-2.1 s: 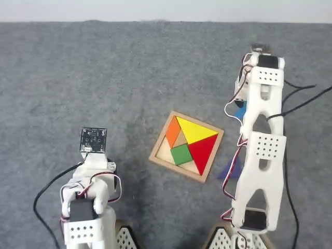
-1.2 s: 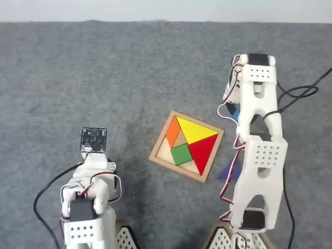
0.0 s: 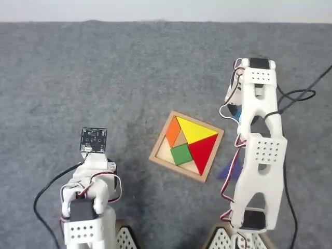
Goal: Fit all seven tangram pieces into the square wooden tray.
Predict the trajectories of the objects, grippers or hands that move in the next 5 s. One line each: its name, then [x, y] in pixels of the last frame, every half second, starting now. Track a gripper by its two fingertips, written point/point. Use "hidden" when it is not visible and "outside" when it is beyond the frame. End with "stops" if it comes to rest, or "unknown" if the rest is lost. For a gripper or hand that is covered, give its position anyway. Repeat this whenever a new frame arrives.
blue triangle piece: [241, 113] [242, 113] [240, 112] [231, 114] [208, 136] [194, 162] [193, 167] stops
right gripper: [234, 115]/[248, 119] [236, 116]/[248, 118] [235, 114]/[246, 115] [225, 115]/[236, 115] [202, 139]/[213, 135] [189, 166]/[198, 159] [189, 172]/[198, 163] [195, 169]/[205, 160] [208, 165]/[220, 158] [223, 168]/[238, 164] [222, 170]/[238, 167]

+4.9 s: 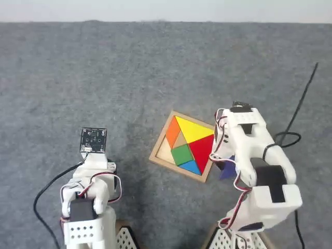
purple triangle piece: [231, 170] [231, 170] [219, 157] [183, 144] [174, 148] [172, 148] [169, 147] hidden hidden hidden hidden
right gripper: [222, 170]/[238, 167] [222, 170]/[236, 167] [212, 155]/[225, 153] [177, 145]/[189, 140] [168, 149]/[179, 143] [170, 152]/[175, 141] [169, 153]/[171, 142] [167, 155]/[172, 145] [164, 157]/[172, 148] [164, 160]/[174, 150] [173, 160]/[182, 150]

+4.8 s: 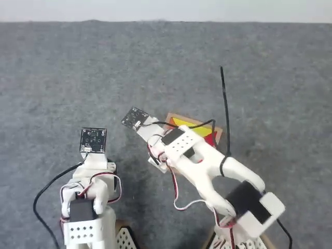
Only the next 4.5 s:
purple triangle piece: hidden [176, 152] [170, 154] [166, 155] stops
right gripper: [167, 162]/[176, 153] [182, 156]/[192, 147] [178, 157]/[187, 148] [174, 158]/[183, 150] [172, 159]/[180, 151] [174, 160]/[183, 152] [189, 163]/[198, 155] [208, 161]/[220, 155] [219, 151]/[232, 151] [240, 160]/[253, 159]

